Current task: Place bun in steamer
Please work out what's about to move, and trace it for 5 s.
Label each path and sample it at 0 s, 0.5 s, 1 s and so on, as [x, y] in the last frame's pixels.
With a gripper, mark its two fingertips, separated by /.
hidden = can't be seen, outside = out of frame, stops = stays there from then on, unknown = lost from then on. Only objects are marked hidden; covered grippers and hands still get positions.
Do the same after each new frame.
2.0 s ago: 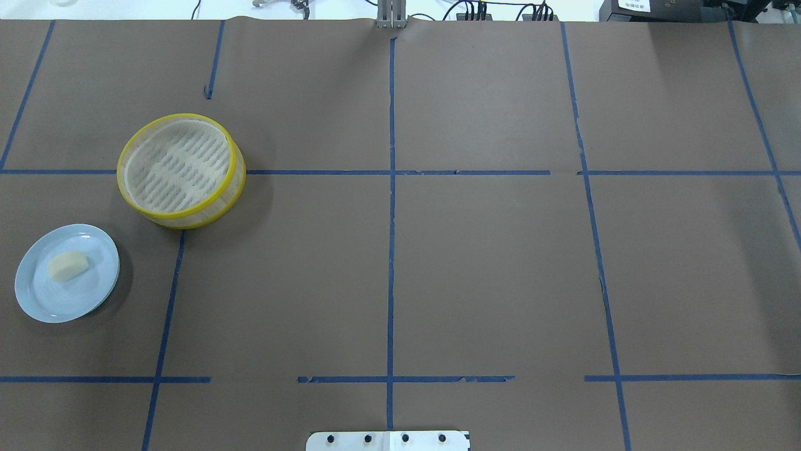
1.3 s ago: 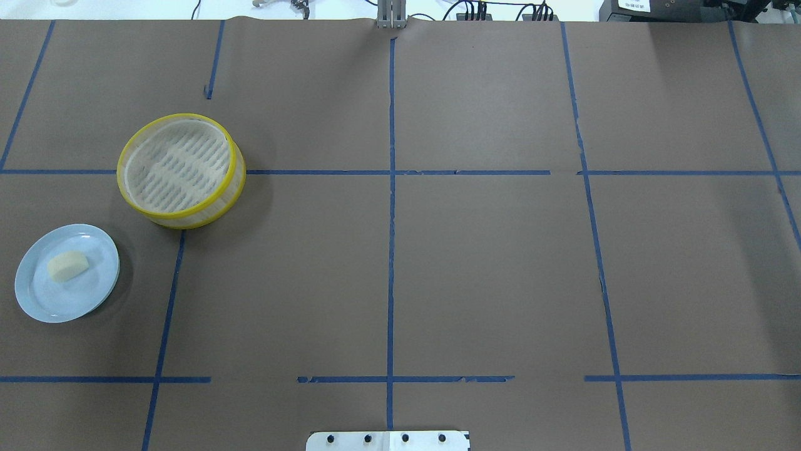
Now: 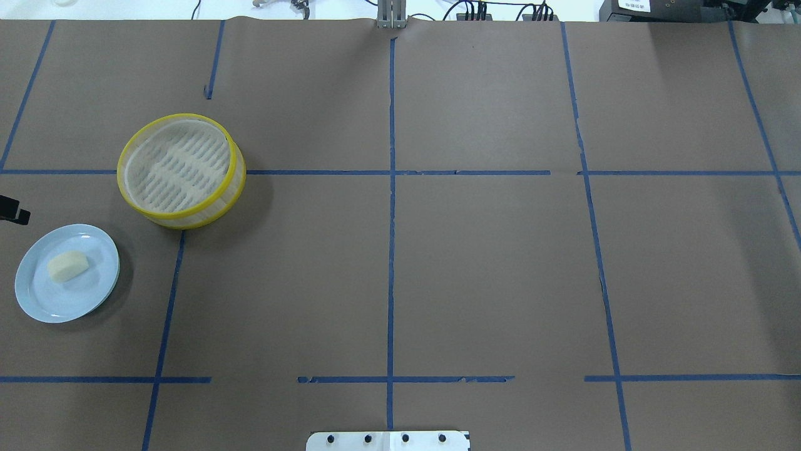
white bun: [68, 264] [68, 264] [68, 264] [68, 264] [68, 264] [68, 265] [70, 267] [62, 262] [52, 256] [37, 229] [69, 167]
robot's left gripper: outside/[20, 216] [1, 217]/[52, 222] [25, 231]/[74, 238] [35, 244]/[81, 252] [41, 251]/[86, 259] [44, 257]/[89, 266] [47, 259]/[87, 267] [60, 262]/[79, 265] [62, 260]/[76, 263] [28, 223]/[40, 226] [47, 137]/[59, 140]

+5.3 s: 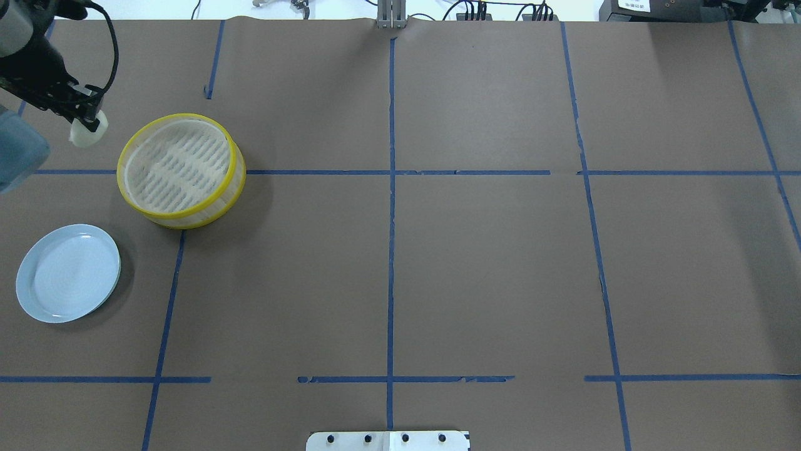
white bun: [88, 129] [140, 144] [162, 160] [177, 173] stops
robot's left gripper: [83, 124]/[94, 127] [138, 140]/[148, 142] [167, 165]/[176, 167] [169, 169]/[181, 171] [155, 164]/[191, 171] [153, 154]/[196, 163] [95, 121]/[142, 127] outside outside outside outside

